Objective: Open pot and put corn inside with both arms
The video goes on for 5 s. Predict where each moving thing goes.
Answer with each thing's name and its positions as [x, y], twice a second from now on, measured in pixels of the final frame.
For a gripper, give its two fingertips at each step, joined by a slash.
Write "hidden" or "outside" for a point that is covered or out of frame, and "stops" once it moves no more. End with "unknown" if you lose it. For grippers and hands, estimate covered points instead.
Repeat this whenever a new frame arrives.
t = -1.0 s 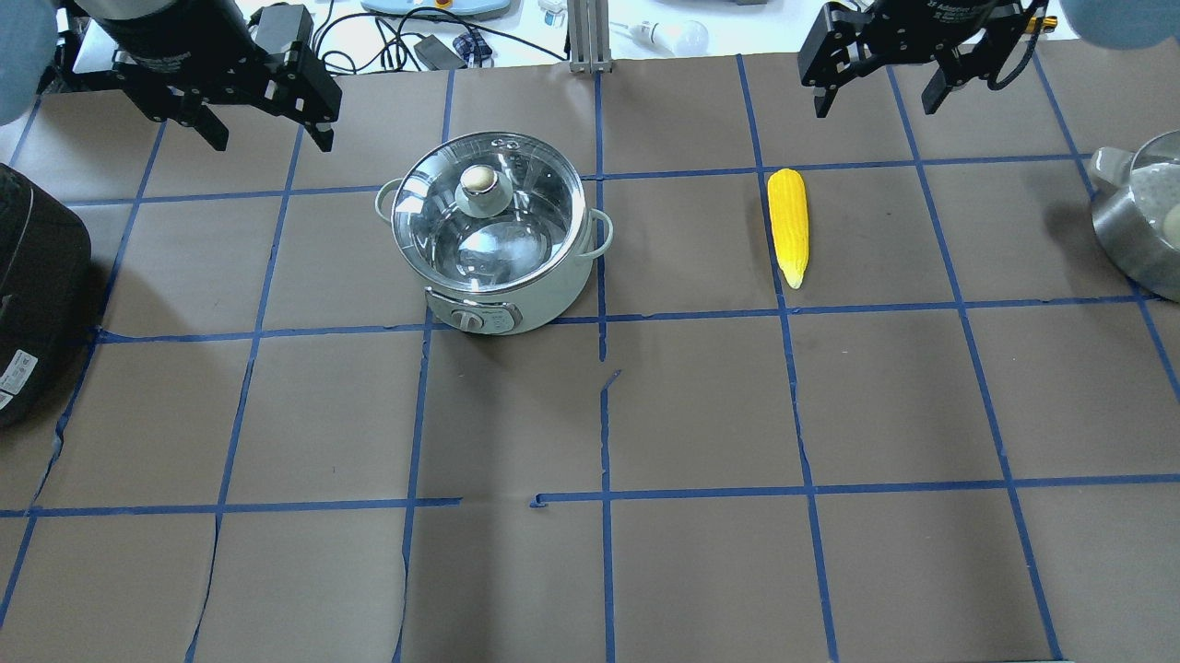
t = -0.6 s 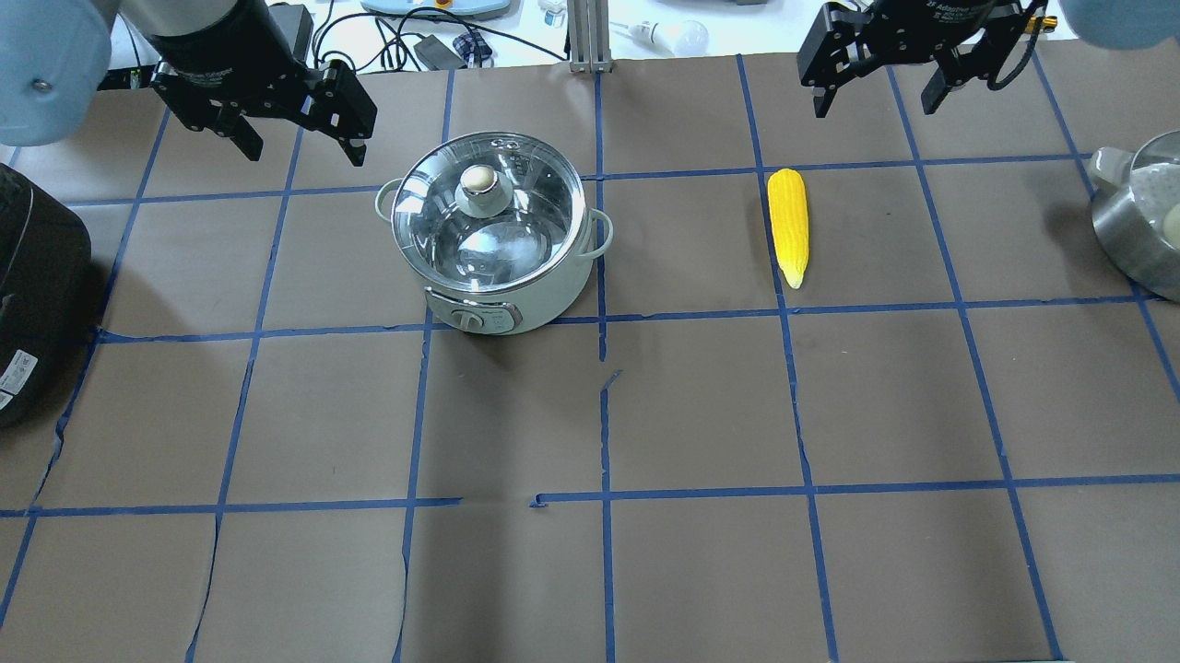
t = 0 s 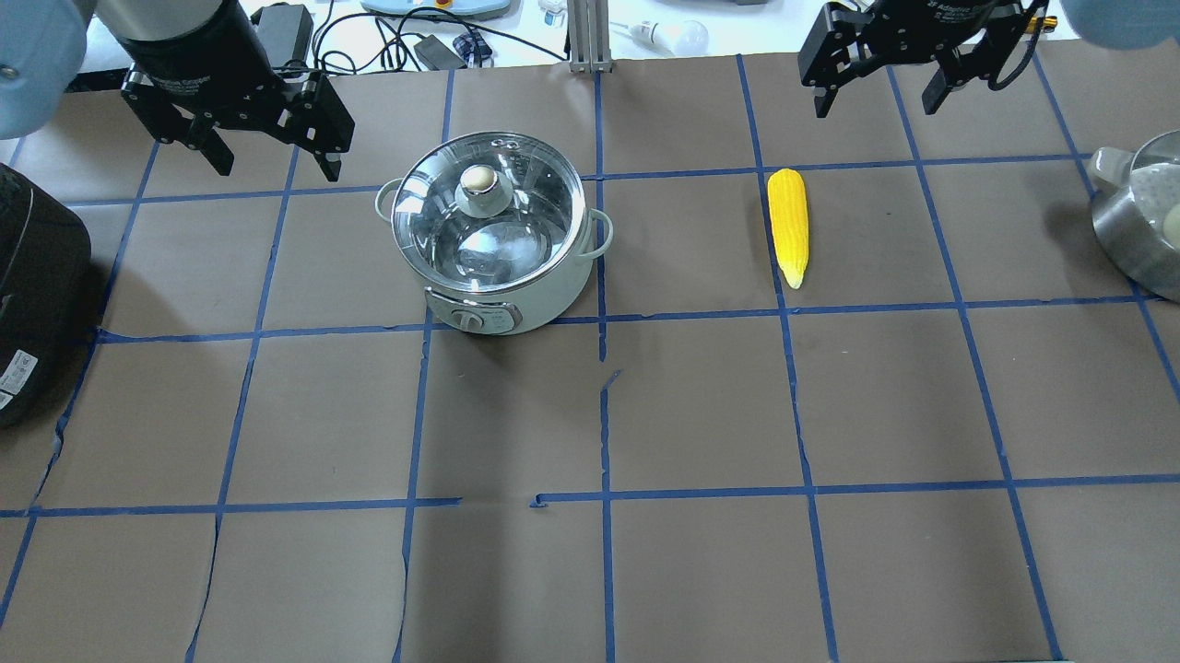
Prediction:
glass pot lid: [487, 208] [487, 208] [487, 208] [487, 208] [487, 208] [487, 208] [487, 208] [477, 204] [416, 187] [350, 179] [268, 224]
robot's left gripper: [235, 170]/[333, 174] [238, 165]/[337, 163] [256, 143]/[352, 138] [361, 153]/[441, 141] [416, 147]/[491, 136] [441, 182]/[512, 173] [454, 188]/[507, 181] [468, 185]/[505, 179] [429, 168]/[468, 161] [289, 157]/[328, 152] [242, 200]/[277, 195]
robot's right gripper: [823, 109]/[922, 106] [824, 109]/[922, 106] [824, 110]/[922, 107] [823, 110]/[922, 107] [823, 110]/[922, 107] [824, 110]/[923, 107] [825, 109]/[923, 106] [825, 108]/[923, 105] [826, 112]/[919, 111] [812, 138]/[890, 139] [784, 194]/[848, 197]

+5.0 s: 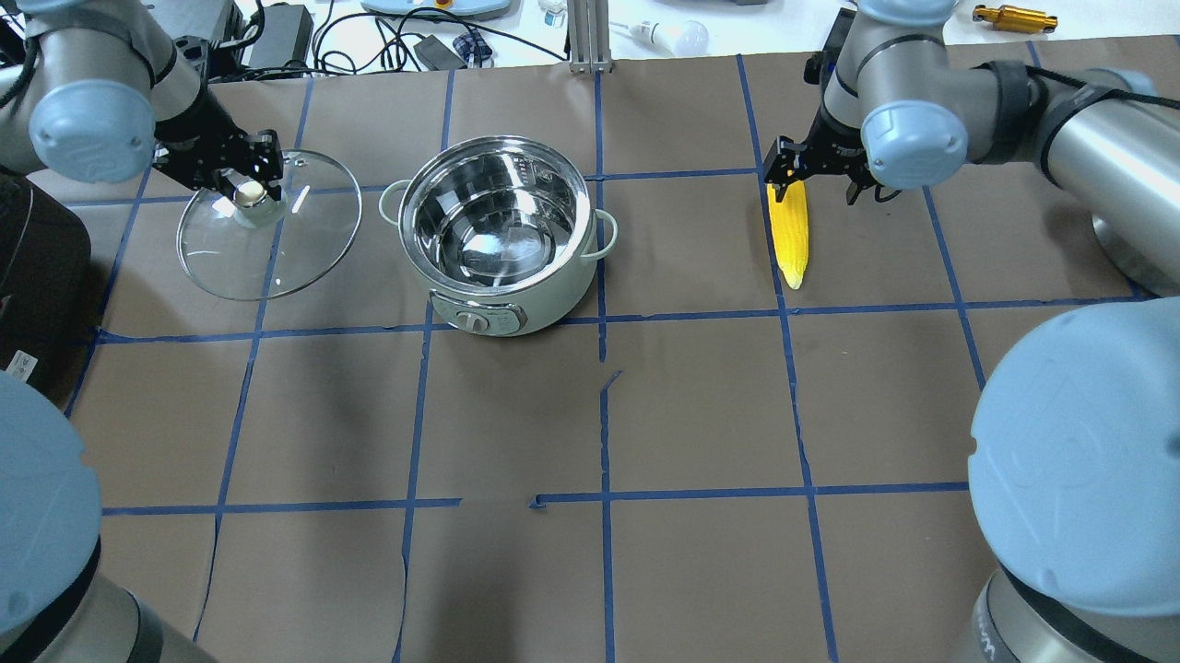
glass pot lid: [267, 223] [273, 263] [289, 274] [293, 280] stops
yellow corn cob: [789, 225] [789, 225] [789, 225] [792, 221] [718, 182] [607, 184] [527, 216] [504, 222] [509, 225] stops
robot's left gripper: [242, 198]/[278, 193] [250, 248]/[283, 243] [268, 258]/[300, 255] [269, 262]/[302, 259] [266, 264]/[306, 260] [253, 256]/[303, 251] [194, 223]/[261, 215] [164, 211]/[238, 204] [150, 200]/[228, 192] [203, 173]/[289, 170] [286, 160]/[381, 158]
robot's right gripper: [784, 193]/[849, 195] [772, 219]/[829, 222] [774, 228]/[819, 230] [782, 220]/[806, 221] [712, 169]/[736, 169] [592, 177]/[618, 177] [507, 207]/[532, 209] [492, 221]/[521, 223] [491, 218]/[563, 217] [642, 196]/[724, 190] [754, 167]/[845, 158]

